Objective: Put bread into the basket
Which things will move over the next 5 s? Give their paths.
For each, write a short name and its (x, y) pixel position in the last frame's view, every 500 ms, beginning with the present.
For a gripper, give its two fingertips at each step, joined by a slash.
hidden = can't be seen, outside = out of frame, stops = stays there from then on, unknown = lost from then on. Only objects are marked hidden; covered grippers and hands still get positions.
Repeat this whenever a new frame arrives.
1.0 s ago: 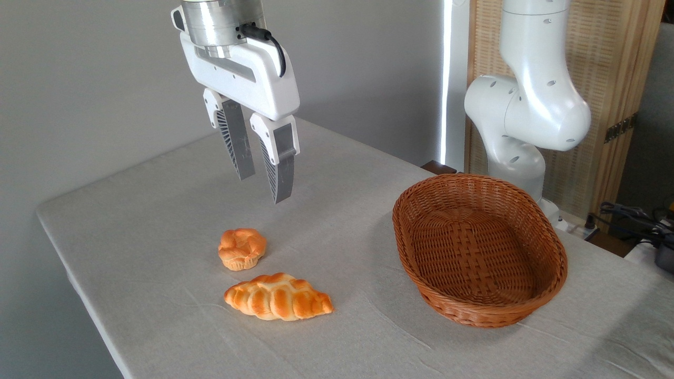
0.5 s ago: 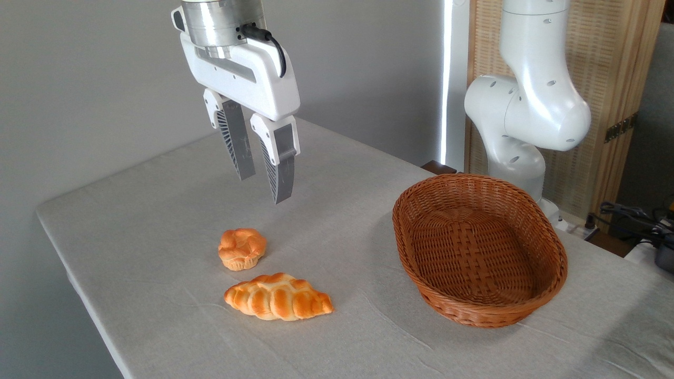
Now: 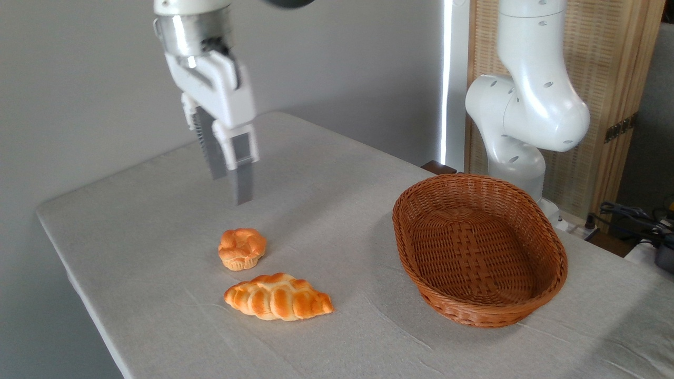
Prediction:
round muffin-shaped bread: (242, 248) (242, 248) (242, 249) (241, 249) (239, 243) (235, 232) (239, 217) (349, 186) (421, 189) (441, 204) (445, 214)
robot gripper: (244, 202)/(220, 177) (233, 236)/(221, 214) (243, 252)/(232, 233) (241, 252)/(234, 239) (237, 242)/(233, 235) (233, 226)/(230, 219) (236, 204)/(233, 199) (346, 174)/(342, 170) (418, 179)/(413, 173) (438, 195)/(433, 189) (445, 206)/(434, 193)

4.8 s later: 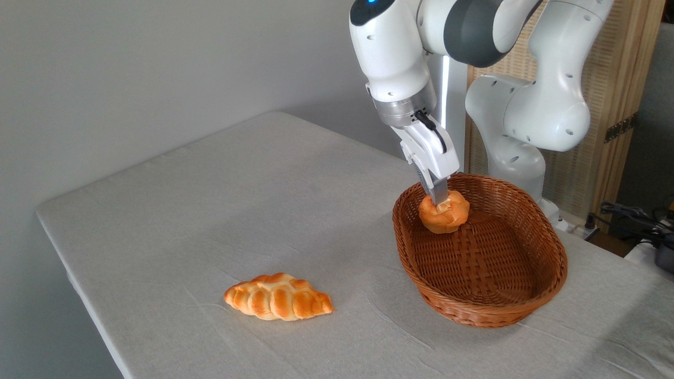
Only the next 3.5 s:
robot gripper: (441, 202)/(436, 196) (451, 212)/(430, 189) (379, 188)/(356, 161) (301, 162)/(278, 134) (286, 165)/(257, 137) (280, 175)/(250, 148) stops

